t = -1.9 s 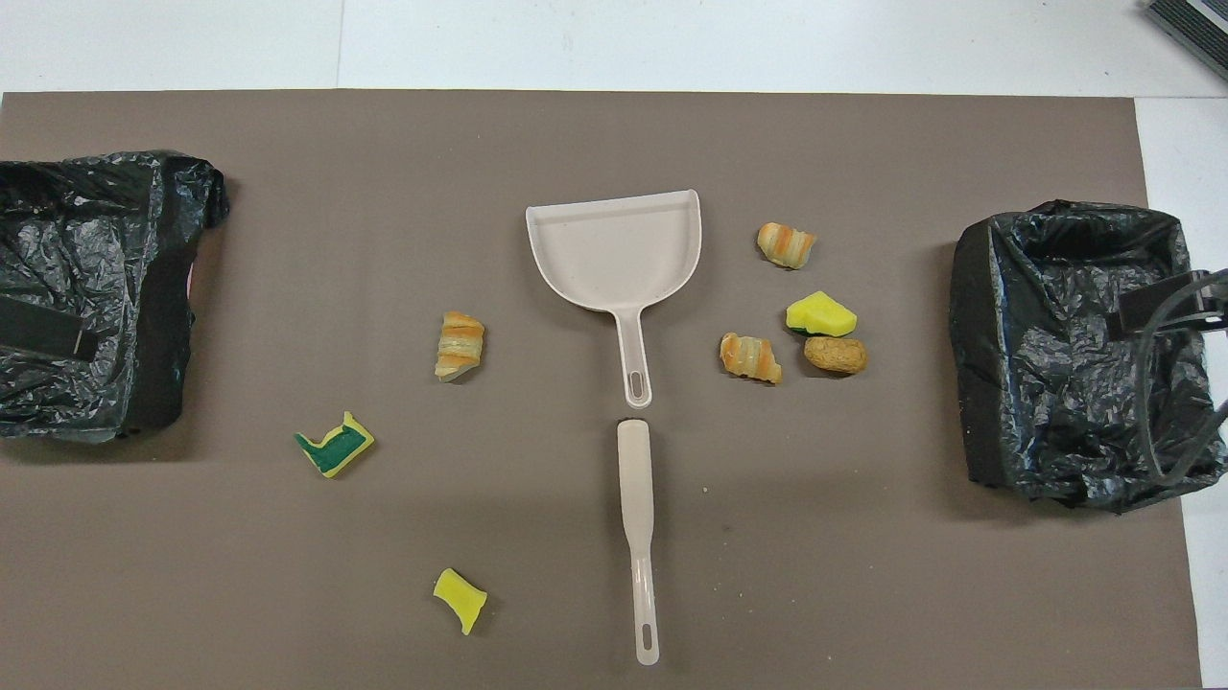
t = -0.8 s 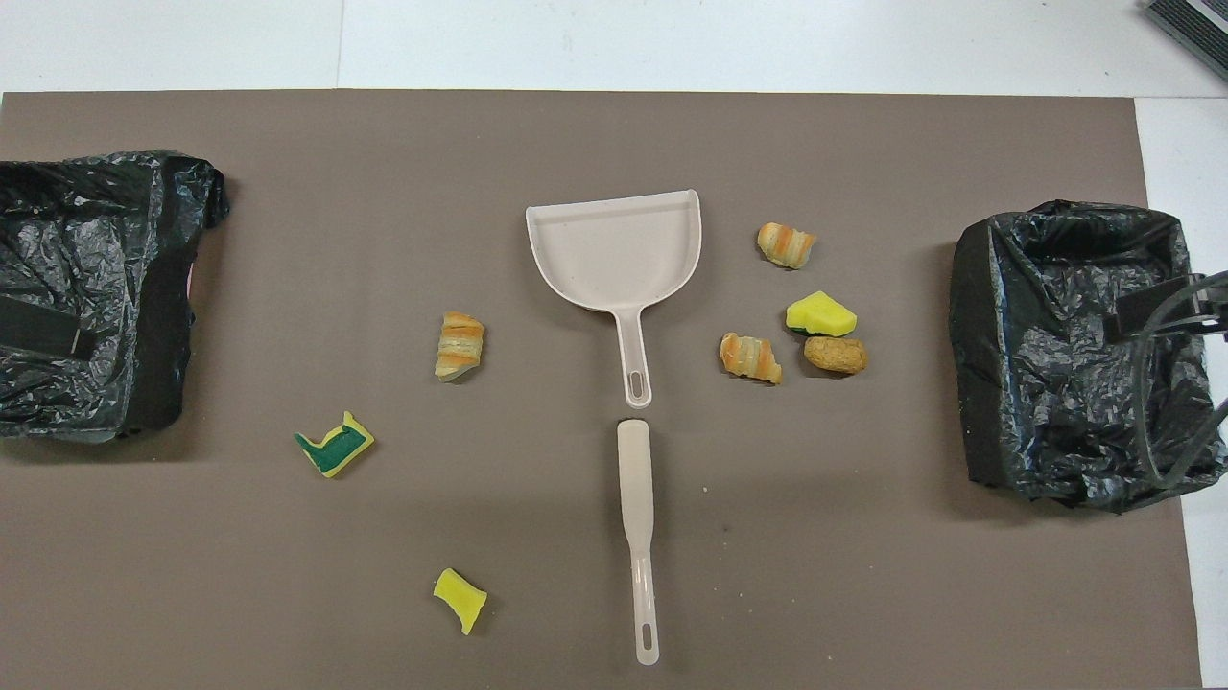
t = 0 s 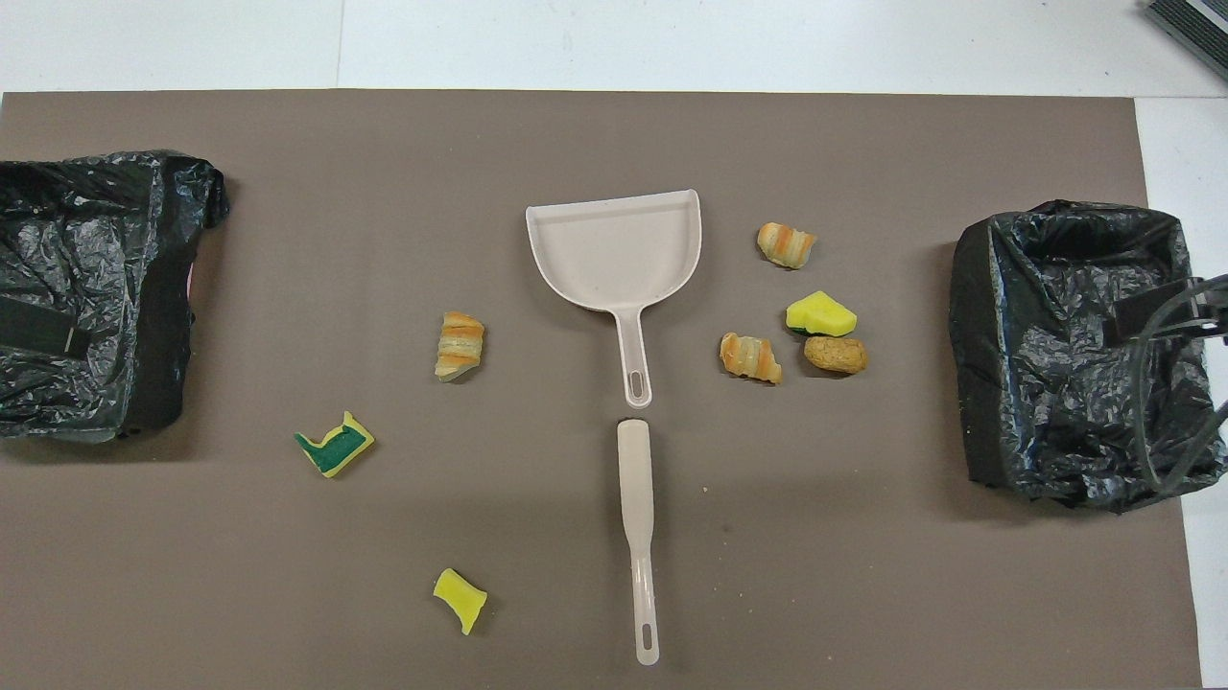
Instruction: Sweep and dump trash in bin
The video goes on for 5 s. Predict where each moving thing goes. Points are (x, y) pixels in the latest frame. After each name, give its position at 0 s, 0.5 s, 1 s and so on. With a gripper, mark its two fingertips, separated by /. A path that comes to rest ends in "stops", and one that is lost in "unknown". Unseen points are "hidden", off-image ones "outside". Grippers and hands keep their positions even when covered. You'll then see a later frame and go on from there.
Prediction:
robot's left gripper: (73, 342)/outside (79, 342)/outside (80, 342)/outside (82, 333)/outside (79, 330)/outside (80, 328)/outside (141, 353)/(24, 332) (298, 434)/(191, 406) (405, 480)/(306, 452) (491, 526)/(399, 500) (553, 554)/(464, 531)
robot's right gripper: (1221, 330)/(1111, 333) (1184, 331)/(1076, 337) (1110, 319)/(1007, 326) (1087, 320)/(984, 326) (1072, 321)/(971, 327) (1063, 323)/(962, 329) (1039, 323)/(939, 330) (1028, 319)/(929, 327) (982, 311)/(885, 322) (884, 298)/(797, 314) (766, 283)/(688, 295)

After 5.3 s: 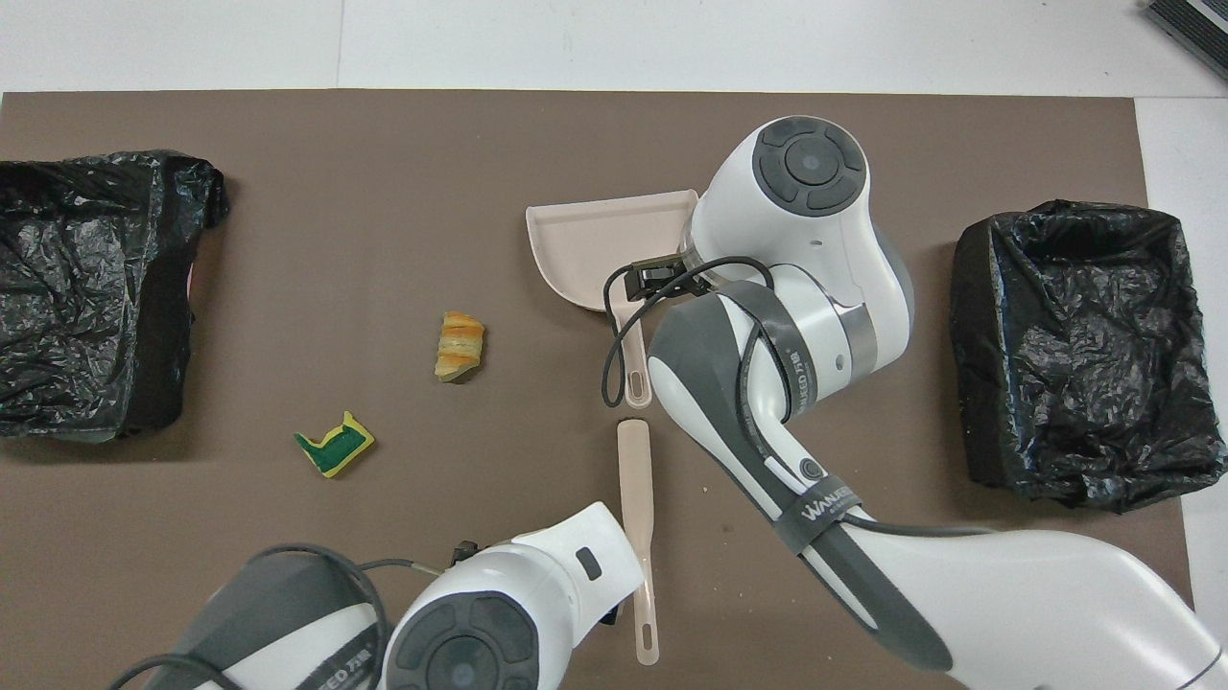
beige dustpan: (616, 272) (616, 272) (616, 272) (616, 272) (616, 272) (616, 272) (616, 272) (616, 272) (612, 274) (623, 283) (653, 320)
beige hand brush: (639, 537) (639, 537) (639, 537) (639, 537) (637, 537) (624, 534) (594, 528) (521, 537) (448, 565) (446, 598) (472, 634)
robot's left gripper: (588, 577)/(502, 555) (657, 574)/(581, 560) (671, 592)/(597, 582) (672, 589)/(600, 582) (648, 585)/(617, 582) (634, 579)/(614, 577) (583, 582)/(562, 580) (495, 574)/(473, 572) (441, 627)/(418, 626) (439, 655)/(416, 653) outside
robot's right gripper: (724, 284)/(650, 295) (699, 297)/(628, 308) (700, 302)/(630, 313) (702, 307)/(632, 319) (703, 308)/(632, 320) (703, 309)/(633, 320) (673, 320)/(604, 335) (669, 340)/(612, 353) (647, 356)/(624, 362) (703, 351)/(683, 366) (762, 354)/(753, 377)

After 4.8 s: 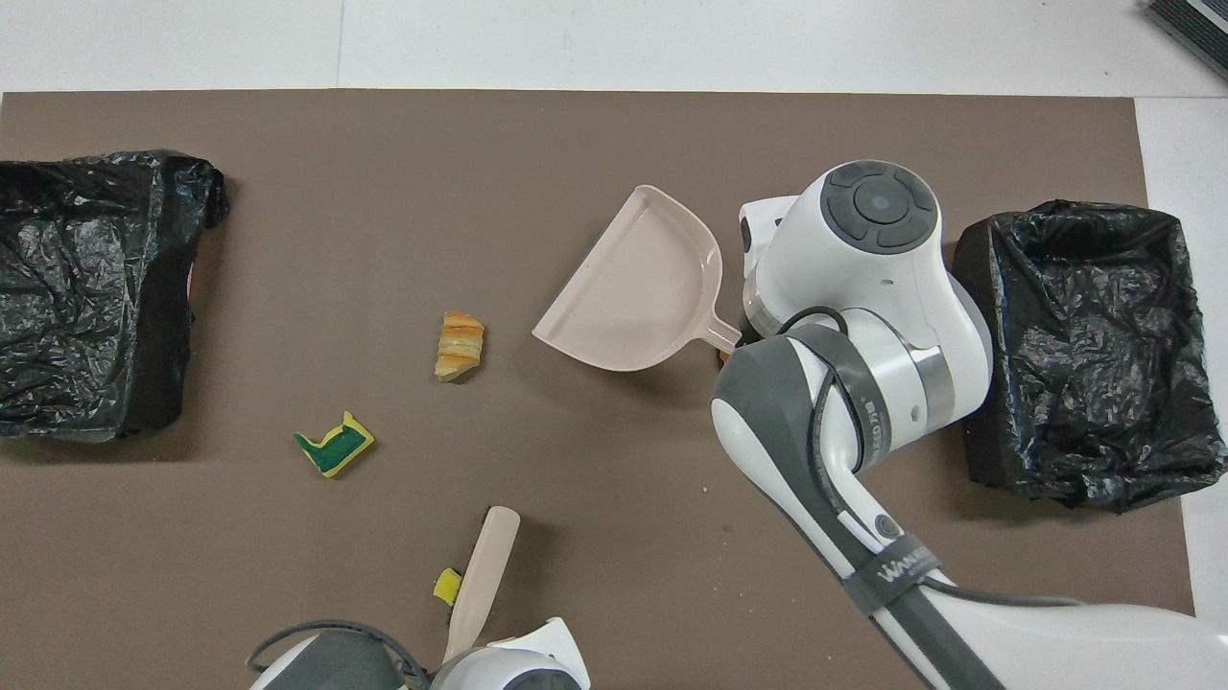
beige dustpan: (649, 293) (661, 363) (647, 398) (637, 408) stops
beige hand brush: (470, 617) (475, 661) (450, 648) (411, 583) (353, 517) (287, 464) (217, 457) (206, 463) (295, 472) (402, 487) (499, 512)
green and yellow sponge piece: (334, 447) (334, 447) (334, 447) (334, 447) (334, 447) (334, 447) (334, 447) (334, 447) (358, 451) (454, 486) (547, 514)
yellow sponge piece: (460, 600) (475, 606) (466, 595) (430, 534) (412, 472) (411, 424) (411, 408) (411, 408) (411, 408) (457, 421) (571, 465)
robot's left gripper: outside/(431, 685) outside (394, 673)/(378, 660) (368, 548)/(351, 538) (329, 499)/(311, 491) (260, 494)/(236, 496) (206, 504)/(181, 510) (226, 506)/(204, 512) (311, 517)/(288, 520) (416, 533)/(396, 533) (512, 560)/(492, 558)
robot's right gripper: (751, 342)/(737, 363) (783, 365)/(783, 391) (743, 378)/(746, 402) (736, 382)/(740, 407) (737, 383)/(741, 407) (739, 385)/(740, 410) (739, 386)/(741, 411) (740, 387)/(741, 411) (740, 387)/(741, 411) (740, 387)/(741, 411) (730, 391)/(730, 415)

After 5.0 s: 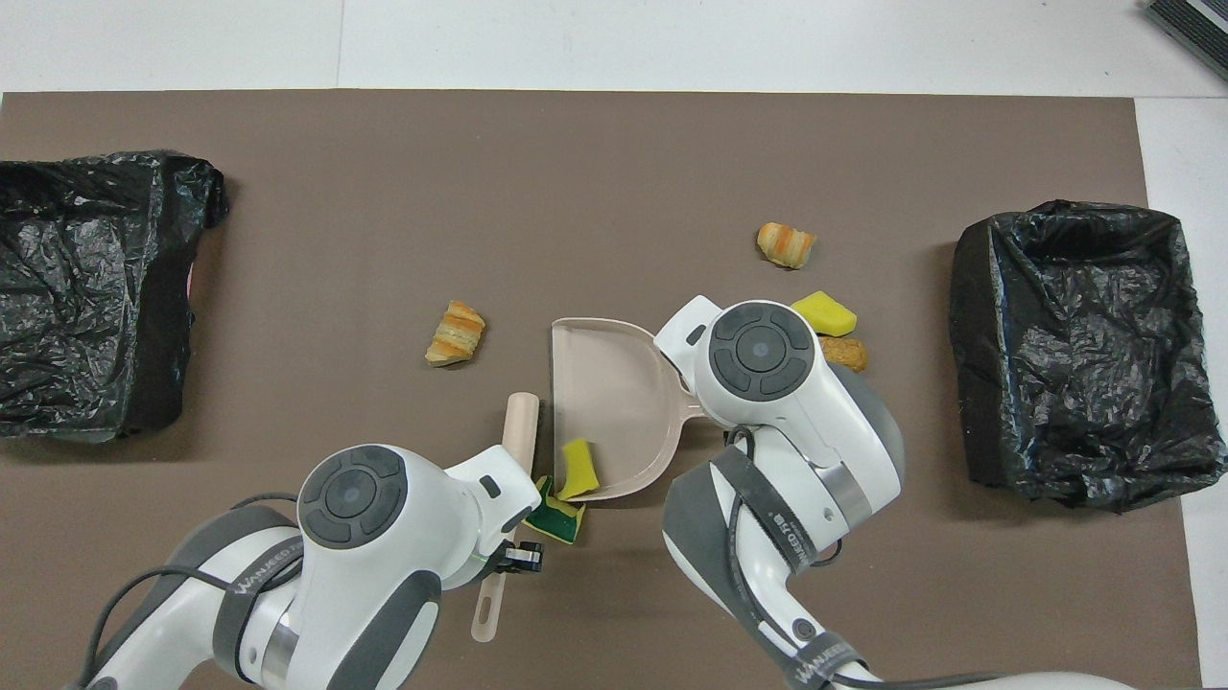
beige dustpan: (629, 408) (611, 411) (624, 412) (651, 417) (650, 424) (641, 438) (639, 439) stops
beige hand brush: (505, 514) (533, 518) (499, 556) (478, 599) (503, 588) (581, 544) (563, 508) (490, 449) (423, 373) (368, 328) (350, 321)
green and yellow sponge piece: (553, 516) (548, 516) (545, 515) (545, 514) (560, 506) (611, 480) (620, 471) (613, 468) (608, 465) stops
yellow sponge piece: (578, 468) (595, 448) (609, 448) (644, 451) (651, 457) (663, 467) (662, 464) (660, 463) (654, 463) stops
robot's left gripper: (517, 561)/(497, 559) (556, 544)/(536, 543) (511, 589)/(489, 595) (505, 635)/(485, 647) (568, 608)/(550, 619) (613, 580)/(594, 588) (592, 553)/(572, 559) (501, 489)/(480, 492) (426, 403)/(405, 402) (353, 373)/(334, 370) (333, 372)/(316, 364)
robot's right gripper: (728, 391)/(729, 416) (708, 398)/(708, 422) (728, 386)/(730, 410) (752, 380)/(758, 403) (755, 395)/(762, 418) (741, 402)/(746, 425) (739, 402)/(744, 426) (739, 404)/(743, 428) (739, 421)/(740, 445) (738, 428)/(737, 453) (732, 432)/(731, 456)

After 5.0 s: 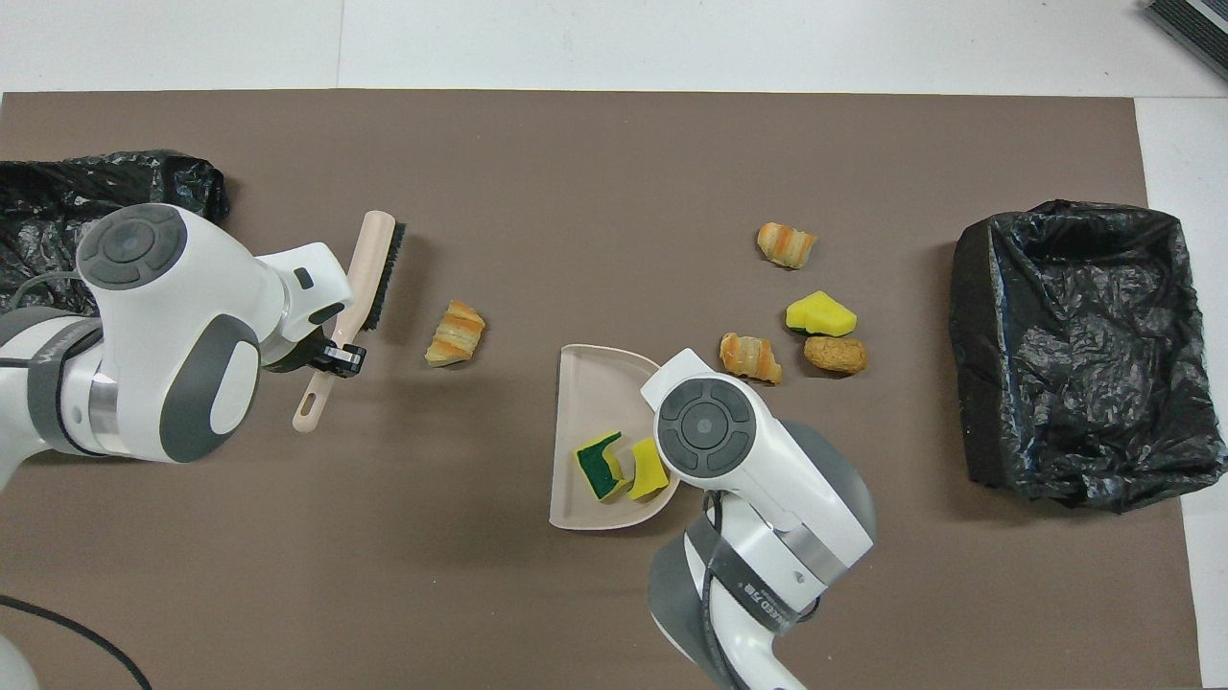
beige dustpan: (631, 441) (618, 441) (617, 441) (616, 441) (621, 436) (644, 422) (723, 397) (892, 366) (1069, 375) (1142, 349) (1200, 320)
beige hand brush: (349, 320) (390, 379) (423, 406) (466, 440) (478, 467) (461, 497) (488, 564) (543, 617) (543, 631) stops
striped croissant piece: (455, 333) (464, 345) (494, 373) (544, 408) (582, 423) (604, 411) (677, 387) (838, 356) (1008, 363) (1058, 346) (1087, 327)
green and yellow sponge piece: (602, 466) (586, 464) (584, 464) (590, 473) (603, 477) (626, 466) (704, 446) (870, 418) (1041, 426) (1115, 398) (1173, 368)
yellow sponge piece: (647, 468) (634, 470) (632, 470) (630, 471) (636, 467) (662, 456) (745, 433) (915, 401) (1090, 411) (1166, 379) (1224, 347)
robot's left gripper: (334, 375)/(317, 366) (366, 423)/(350, 412) (443, 486)/(428, 474) (492, 510)/(474, 502) (470, 508)/(448, 505) (471, 570)/(448, 569) (531, 640)/(509, 640) (552, 675)/(531, 674) (553, 688)/(532, 688) outside (570, 684)/(499, 684)
robot's right gripper: (731, 432)/(730, 456) (724, 435)/(723, 459) (722, 433)/(721, 457) (722, 433)/(720, 457) (722, 431)/(721, 455) (776, 402)/(776, 427) (893, 349)/(897, 376) (1042, 333)/(1048, 361) (1216, 346)/(1223, 375) outside outside

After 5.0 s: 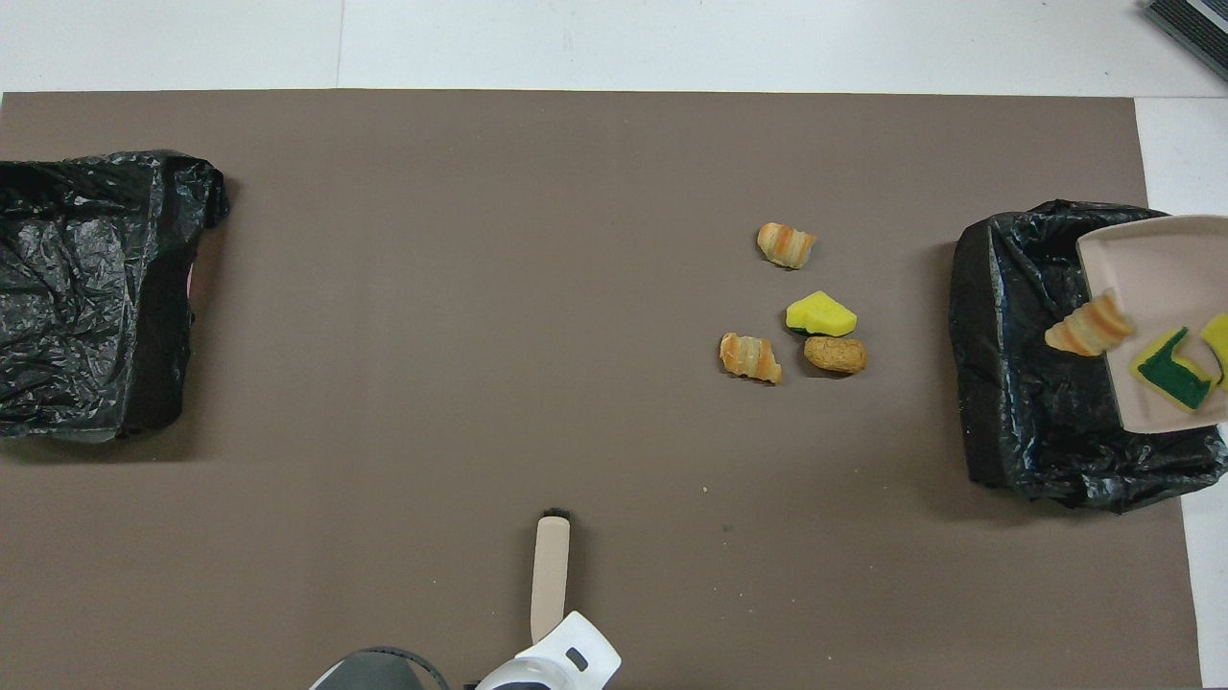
beige dustpan: (1199, 320) (1213, 315) (1226, 311) (1226, 309) (1226, 307) (1226, 306) (1226, 302) (1224, 306) (1140, 327) (1032, 290) (883, 262)
striped croissant piece: (1090, 326) (1063, 341) (1036, 355) (1034, 357) (1034, 357) (1034, 357) (1034, 357) (1034, 357) hidden hidden hidden
green and yellow sponge piece: (1172, 368) (1174, 363) (1176, 359) (1143, 361) (1107, 364) (1107, 364) (1107, 364) (1107, 364) hidden (1107, 364) hidden
yellow sponge piece: (1224, 347) (1219, 346) (1213, 345) (1202, 348) (1181, 351) (1160, 351) (1180, 346) (1140, 326) hidden (1140, 326) hidden
robot's left gripper: (569, 687)/(504, 688) (528, 574)/(448, 570) (423, 456)/(331, 447) (294, 399)/(189, 385) (190, 368)/(74, 354) (171, 349)/(53, 334) (157, 351)/(36, 337) (137, 347)/(15, 336) stops
robot's right gripper: outside outside outside outside outside outside outside outside outside (1179, 355)/(1160, 381) (971, 374)/(944, 386)

